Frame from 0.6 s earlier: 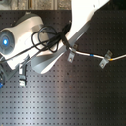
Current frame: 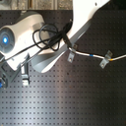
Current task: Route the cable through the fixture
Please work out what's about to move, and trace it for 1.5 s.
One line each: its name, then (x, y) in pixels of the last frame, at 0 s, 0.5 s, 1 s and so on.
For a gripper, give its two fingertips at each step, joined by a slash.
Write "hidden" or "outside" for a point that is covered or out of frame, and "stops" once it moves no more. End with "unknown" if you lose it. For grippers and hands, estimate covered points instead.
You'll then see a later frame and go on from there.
robot's right gripper: (32, 51)/(32, 50) (31, 51)/(32, 50) (28, 54)/(29, 53) (29, 59)/(29, 58)

